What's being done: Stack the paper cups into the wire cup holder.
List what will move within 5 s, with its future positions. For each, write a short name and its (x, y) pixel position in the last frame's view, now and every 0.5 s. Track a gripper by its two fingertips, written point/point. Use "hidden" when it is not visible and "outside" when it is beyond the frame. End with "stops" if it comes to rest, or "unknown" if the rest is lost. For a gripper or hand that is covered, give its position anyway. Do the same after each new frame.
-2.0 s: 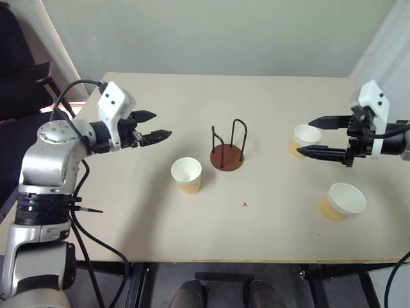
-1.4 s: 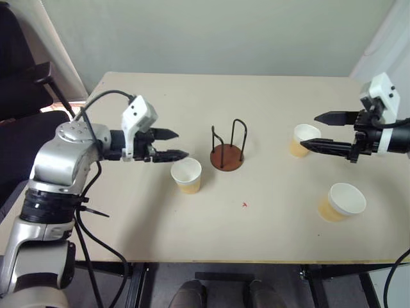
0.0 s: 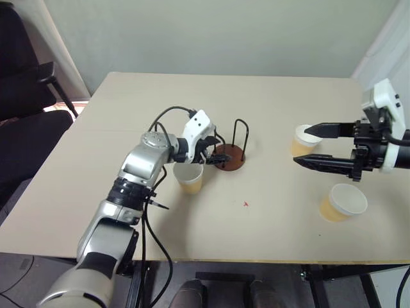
wire cup holder with wooden base: (228, 148) (236, 161) (244, 173) (258, 187) (259, 195) (257, 196) stops
yellow and white paper cup: (304, 141) (304, 141) (304, 141) (304, 141) (304, 141) (304, 141) (304, 141) (305, 140) (305, 136) (294, 133) (275, 144)
left gripper: (221, 141)/(232, 157) (231, 154)/(239, 165) (242, 167)/(246, 172) (258, 182)/(260, 185) (251, 194)/(250, 209) (244, 175)/(244, 199) (225, 156)/(225, 183) (209, 136)/(212, 162) (208, 136)/(211, 162) (211, 139)/(211, 166) (214, 141)/(213, 168)
right gripper: (304, 131)/(293, 159) (312, 131)/(299, 160) (320, 131)/(306, 161) (329, 144)/(317, 178) (322, 149)/(313, 184) (321, 137)/(311, 169) (315, 129)/(305, 155) (307, 138)/(300, 154) (308, 139)/(303, 149) (303, 134)/(294, 149) (286, 148)/(278, 165)

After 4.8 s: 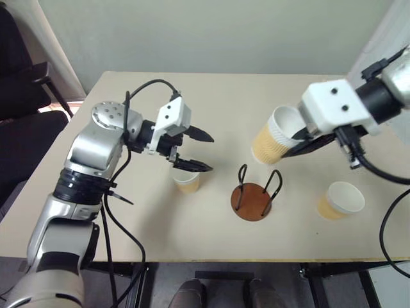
yellow and white paper cup: (279, 135) (269, 158) (261, 177) (256, 193) stops
yellow and white paper cup: (186, 175) (186, 175) (186, 175) (186, 175) (186, 175) (185, 176) (186, 173) (209, 141) (258, 137) (268, 166) (263, 182)
left gripper: (214, 141)/(213, 169) (214, 140)/(213, 167) (200, 145)/(195, 174) (184, 158)/(174, 187) (183, 164)/(168, 191) (182, 175)/(176, 190) (184, 180)/(185, 187) (206, 147)/(209, 157) (250, 140)/(252, 154) (261, 167)/(261, 180) (276, 156)/(261, 177)
right gripper: (291, 138)/(281, 157) (279, 162)/(273, 177) (272, 157)/(273, 180) (266, 150)/(274, 182) (262, 153)/(270, 190) (263, 148)/(269, 185) (268, 143)/(272, 180) (302, 158)/(303, 192) (308, 168)/(309, 202) (311, 171)/(311, 206) (317, 171)/(312, 203)

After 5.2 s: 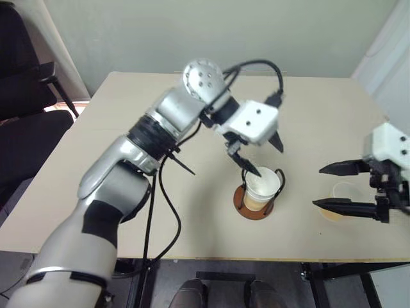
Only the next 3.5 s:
yellow and white paper cup: (342, 201) (342, 201) (342, 201) (321, 173) (300, 144) (275, 158) (263, 176) (261, 184)
left gripper: (283, 152)/(261, 176) (245, 129)/(231, 159) (236, 130)/(225, 160) (228, 127)/(218, 157) (220, 124)/(211, 153) (218, 122)/(209, 152) stops
right gripper: (319, 171)/(312, 202) (348, 196)/(339, 222) (339, 201)/(329, 226) (321, 175)/(311, 195) (303, 149)/(293, 164) (279, 163)/(274, 176) (266, 159)/(266, 176) (263, 132)/(268, 159)

